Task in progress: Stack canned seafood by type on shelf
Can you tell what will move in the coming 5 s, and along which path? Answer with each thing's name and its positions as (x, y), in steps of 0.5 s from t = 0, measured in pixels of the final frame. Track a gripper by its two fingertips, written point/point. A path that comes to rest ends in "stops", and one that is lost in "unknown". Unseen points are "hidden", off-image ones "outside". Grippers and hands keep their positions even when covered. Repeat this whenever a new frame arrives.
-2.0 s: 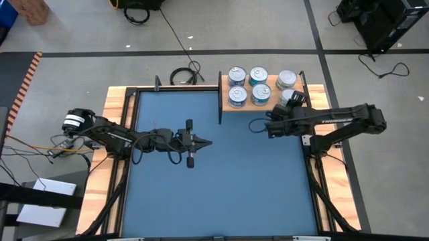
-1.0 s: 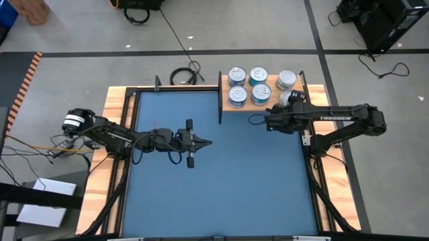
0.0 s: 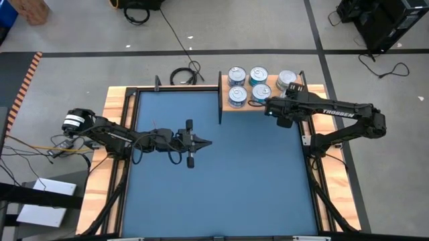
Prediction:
silver seafood can: (288, 98) hidden hidden (284, 146) (285, 146) hidden (262, 161) (255, 165) (255, 165) (253, 162) (253, 160)
robot's left gripper: (212, 143)/(212, 143) (212, 143)/(212, 143) (212, 143)/(212, 143) (212, 145)/(212, 146) (210, 155)/(210, 156) (213, 156)/(213, 157) (214, 158)/(214, 158) (226, 158)/(226, 158) (239, 152)/(239, 152) (243, 153)/(243, 153) (245, 155)/(245, 155)
robot's right gripper: (285, 108)/(289, 95) (285, 104)/(289, 92) (285, 103)/(285, 102) (273, 133)/(275, 130) (284, 142)/(285, 142) (268, 156)/(268, 156) (276, 156)/(276, 156) (256, 173)/(256, 172) (261, 176)/(261, 176) (259, 172)/(259, 172) (257, 169)/(257, 169)

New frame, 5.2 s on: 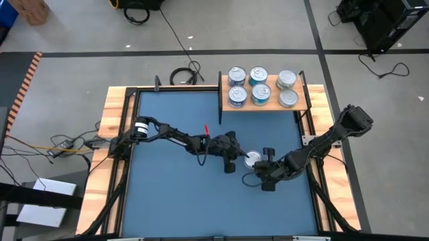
silver seafood can: (253, 159) (251, 157) (240, 143) (238, 142) (234, 144) (230, 145) (231, 143) (249, 126) (266, 108) (280, 95) (286, 93)
robot's left gripper: (245, 156)/(245, 156) (244, 156)/(244, 156) (243, 159)/(243, 159) (241, 164)/(241, 164) (223, 162)/(223, 162) (212, 160)/(212, 160) stops
robot's right gripper: (256, 169)/(256, 169) (255, 164)/(255, 164) (252, 154)/(252, 154) (248, 152)/(250, 145) (238, 151)/(237, 139) (232, 149)/(229, 138) (231, 151)/(229, 143) (233, 144)/(233, 137) (269, 117)/(272, 111) (280, 98)/(282, 93) (289, 100)/(290, 94)

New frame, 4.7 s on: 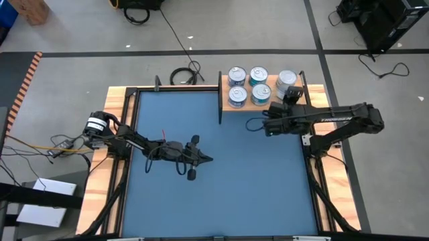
robot's right gripper: (284, 98)/(286, 92) (289, 101)/(291, 95) (290, 102)/(293, 92) (291, 104)/(296, 93) (289, 106)/(295, 94) (291, 107)/(296, 94) (291, 106)/(295, 93) (289, 108)/(294, 96) (289, 107)/(293, 95) (285, 98)/(290, 89) (291, 92)/(291, 92)

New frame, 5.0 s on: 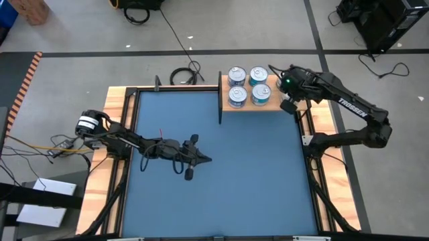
robot's left gripper: (212, 160)/(212, 160) (212, 159)/(211, 159) (208, 153)/(208, 154) (204, 148)/(204, 149) (204, 142)/(204, 143) (201, 134)/(201, 134) (186, 135)/(186, 135) (172, 136)/(172, 136) (168, 137)/(168, 137) stops
robot's right gripper: (291, 92)/(291, 92) (290, 96)/(290, 96) (284, 92)/(284, 92) (262, 103)/(262, 103) (251, 121)/(251, 121) (256, 134)/(256, 134) (263, 136)/(263, 136) (267, 133)/(267, 133) (268, 131)/(268, 131) (271, 120)/(271, 120) (271, 120)/(272, 119)

